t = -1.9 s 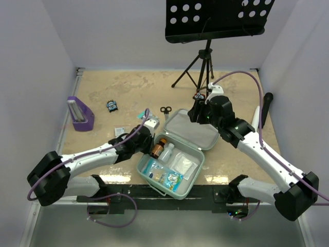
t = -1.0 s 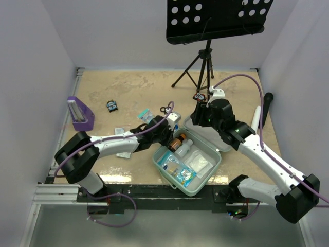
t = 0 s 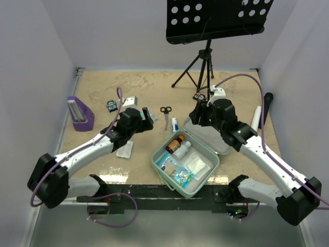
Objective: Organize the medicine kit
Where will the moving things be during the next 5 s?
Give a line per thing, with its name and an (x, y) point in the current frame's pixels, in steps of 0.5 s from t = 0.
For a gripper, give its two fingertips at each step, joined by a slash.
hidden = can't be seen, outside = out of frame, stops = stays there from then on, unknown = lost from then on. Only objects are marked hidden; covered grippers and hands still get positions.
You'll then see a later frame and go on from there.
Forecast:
small clear bag with teal top: (147, 116) (147, 116) (148, 117) (149, 118) (147, 120) (152, 117) (176, 138) (192, 152) (201, 161) (201, 164) (199, 164)
robot's left gripper: (138, 124)/(153, 122) (141, 128)/(152, 122) (141, 124)/(151, 117) (143, 120)/(151, 114) (143, 121)/(144, 120) (148, 121)/(149, 120) (171, 137)/(173, 138) (194, 150)/(195, 151) (198, 158)/(200, 160) (194, 156)/(201, 162) (156, 118)/(165, 120)
robot's right gripper: (190, 114)/(199, 114) (189, 115)/(198, 114) (187, 116)/(196, 115) (187, 116)/(196, 115) (187, 116)/(196, 115) (187, 116)/(196, 115) (191, 115)/(200, 114) (201, 108)/(211, 108) stops

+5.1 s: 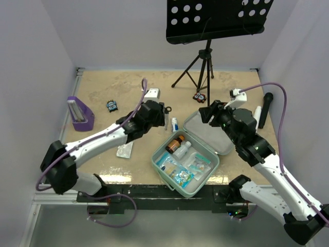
black-handled scissors: (166, 116) (166, 116) (166, 116) (166, 116) (165, 116) (160, 118) (155, 119) (156, 120) (157, 122) stops
robot's left gripper: (155, 116)/(163, 116) (156, 109)/(164, 109) (164, 105)/(170, 105) (162, 108)/(166, 108) (163, 108)/(166, 108) (161, 108)/(163, 108) (153, 102)/(153, 102) (147, 114)/(154, 115) (149, 119)/(156, 119) (151, 122)/(158, 122) (148, 121)/(156, 121)
robot's right gripper: (200, 108)/(210, 108) (198, 109)/(207, 109) (196, 112)/(205, 112) (195, 113)/(205, 113) (195, 114)/(204, 113) (195, 114)/(204, 113) (195, 114)/(204, 113) (194, 114)/(203, 114) (192, 114)/(201, 114) (191, 115)/(199, 114) (189, 114)/(198, 114)

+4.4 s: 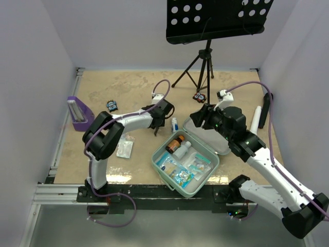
black-handled scissors: (158, 123) (156, 123) (154, 123) (152, 122) (152, 122) (152, 122) (152, 122) (151, 122) (151, 122) (149, 123) (146, 119)
robot's left gripper: (150, 121)/(158, 122) (150, 122)/(158, 122) (141, 121)/(149, 121) (145, 119)/(157, 120) (145, 124)/(154, 125) (147, 125)/(153, 125) (146, 124)/(154, 124) (147, 124)/(153, 124) (147, 125)/(149, 125) (146, 126)/(148, 126) (143, 123)/(145, 123)

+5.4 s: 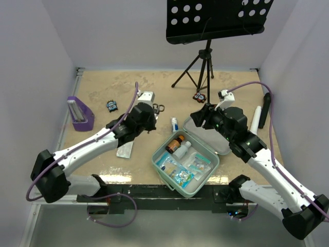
black-handled scissors: (156, 116) (177, 145) (190, 163) stops
robot's left gripper: (153, 120)/(155, 120) (174, 134)/(175, 135) (177, 144)/(177, 144) (181, 145)/(186, 155) (188, 155)/(192, 169) (189, 156)/(190, 166) (191, 155)/(193, 165) (189, 160)/(190, 167) stops
robot's right gripper: (191, 114)/(200, 113) (195, 112)/(204, 112) (201, 112)/(211, 111) stops

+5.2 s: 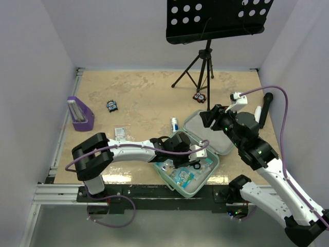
black-handled scissors: (189, 163) (190, 160) (193, 157) (192, 158) (189, 158) (187, 156) (185, 158) (185, 164) (185, 169) (184, 171) (184, 173)
robot's left gripper: (188, 162)/(188, 165) (188, 157)/(189, 160) (193, 153)/(195, 156) (188, 158)/(190, 160) (187, 157)/(189, 159) (187, 153)/(189, 154) (185, 154)/(185, 157) (185, 164)/(184, 167) (184, 167)/(183, 170) (191, 160)/(180, 175) (191, 150)/(182, 167)

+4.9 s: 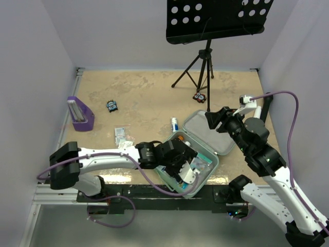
mint green medicine kit case: (191, 153) (191, 153) (191, 153) (192, 154) (194, 154) (193, 155) (191, 155) (177, 152) (162, 140) (157, 133) (158, 129)
small clear bag with teal top: (200, 164) (200, 164) (200, 164) (201, 164) (202, 164) (202, 164) (199, 164) (185, 162) (173, 147) (169, 137) (169, 131)
black-handled scissors: (184, 173) (184, 173) (184, 173) (184, 173) (185, 172) (185, 172) (182, 173) (170, 173) (162, 161) (161, 152) (163, 147)
small white bottle with blue label: (175, 125) hidden (175, 125) (175, 125) hidden hidden hidden hidden hidden (173, 116) (177, 112)
robot's left gripper: (191, 151)/(182, 168) (158, 113)/(172, 125) (161, 131)/(175, 139) (171, 141)/(176, 145) (178, 140)/(179, 142) (182, 140)/(182, 140) (168, 142)/(169, 143) (151, 144)/(152, 144) (136, 139)/(137, 139) (131, 137)/(132, 137) (134, 136)/(135, 136)
robot's right gripper: (206, 112)/(216, 112) (204, 112)/(214, 112) (199, 114)/(209, 114) (198, 112)/(208, 113) (198, 112)/(208, 113) (198, 113)/(207, 113) (198, 112)/(207, 113) (197, 111)/(207, 112) (196, 112)/(205, 112) (195, 116)/(204, 116) (193, 119)/(202, 119)

